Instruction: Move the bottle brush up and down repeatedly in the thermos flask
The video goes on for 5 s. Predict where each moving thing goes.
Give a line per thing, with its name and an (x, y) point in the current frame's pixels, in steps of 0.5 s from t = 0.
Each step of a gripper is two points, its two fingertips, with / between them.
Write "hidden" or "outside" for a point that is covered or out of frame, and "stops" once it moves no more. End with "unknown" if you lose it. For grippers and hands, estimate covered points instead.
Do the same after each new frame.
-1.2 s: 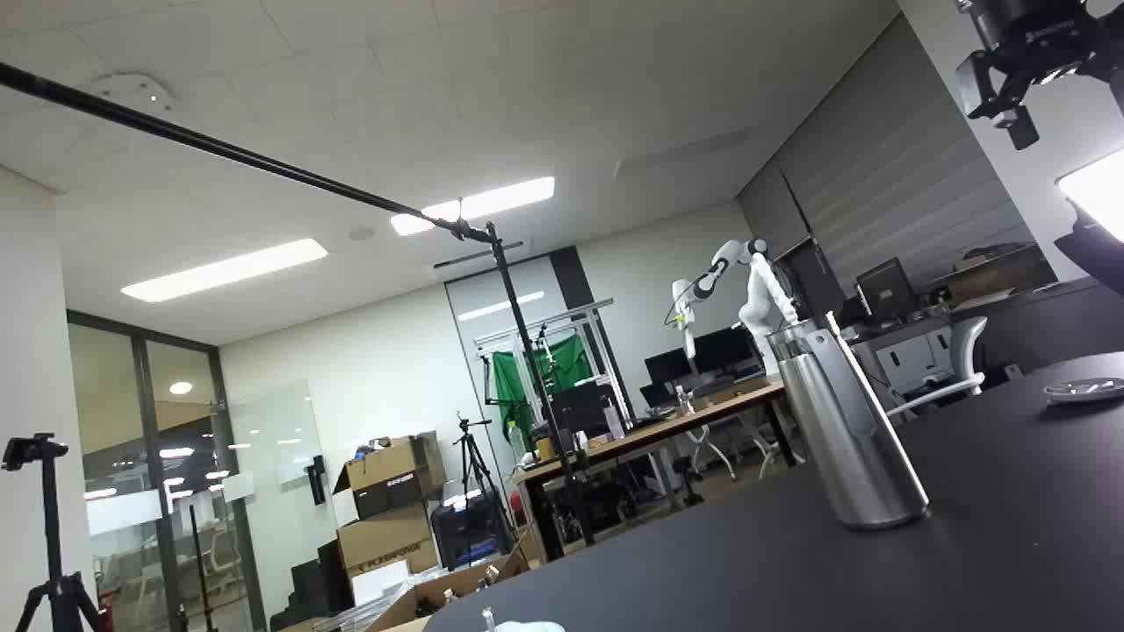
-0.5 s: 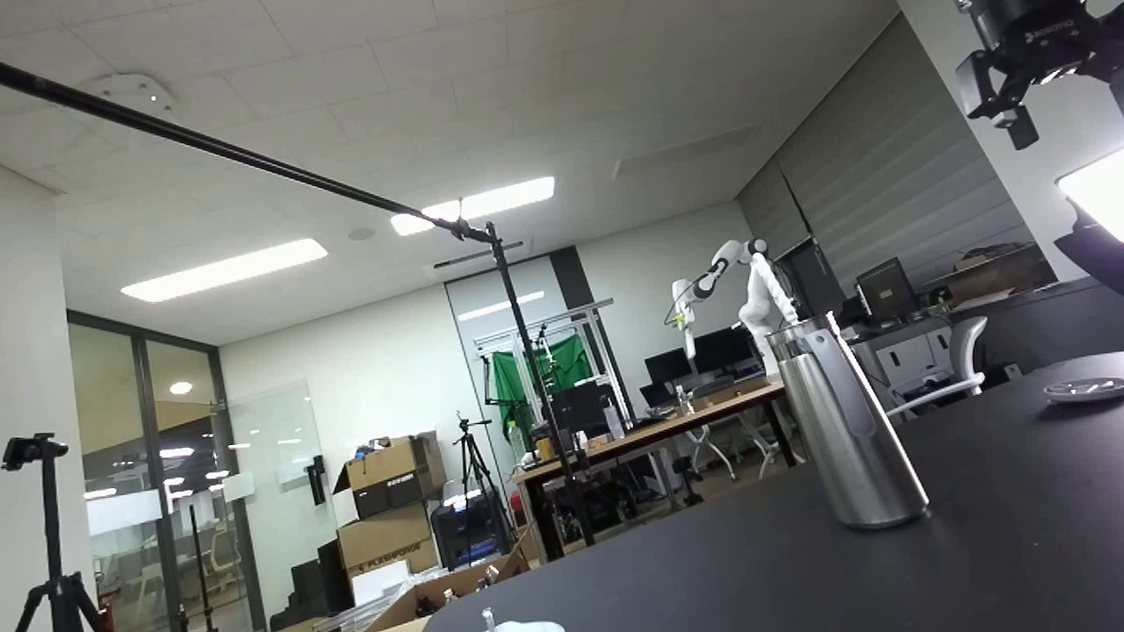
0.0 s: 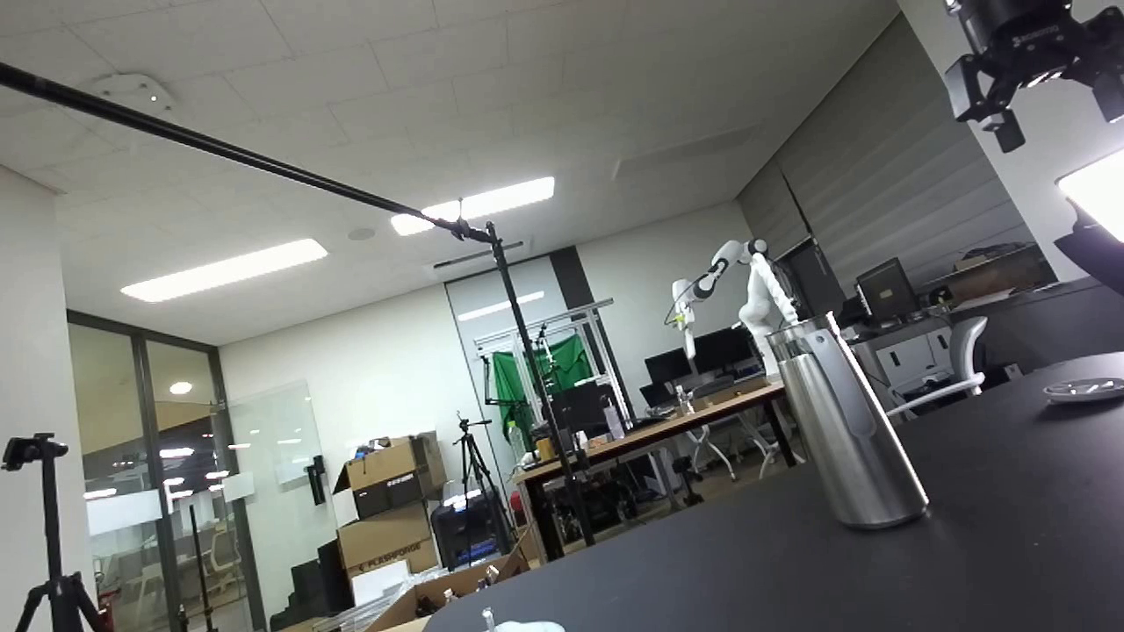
white bottle brush with blue sponge: (818, 383) (818, 383) (818, 383) (818, 383) (818, 383) (818, 383) (807, 347) (785, 280) (822, 342) (808, 328) (802, 313)
gripper: (1115, 117)/(1020, 146) (948, 141)/(882, 163) (812, 181)/(755, 199) (773, 235)/(717, 250) (800, 278)/(749, 294) (788, 295)/(768, 301) (773, 279)/(763, 281) (745, 186)/(736, 187) (796, 235)/(787, 238) (802, 274)/(794, 277) (760, 190)/(752, 192)

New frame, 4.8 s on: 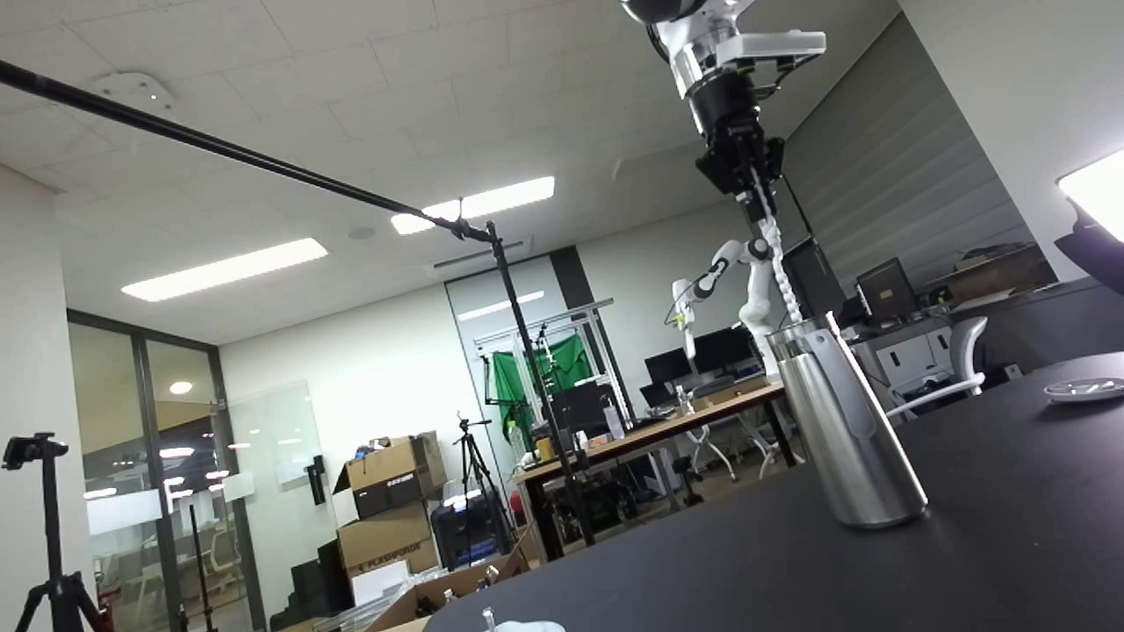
white bottle brush with blue sponge: (796, 312) (811, 317) (827, 367) (818, 346) (808, 326) (800, 308) (805, 320) (825, 367) (830, 368) stops
gripper: (767, 218)/(759, 220) (789, 226)/(781, 229) (797, 272)/(790, 275) (767, 192)/(760, 194) (813, 283)/(805, 286) (746, 199)/(739, 201) (796, 238)/(788, 240) (790, 257)/(782, 260) (759, 173)/(752, 174) (816, 267)/(808, 269) (793, 245)/(786, 248)

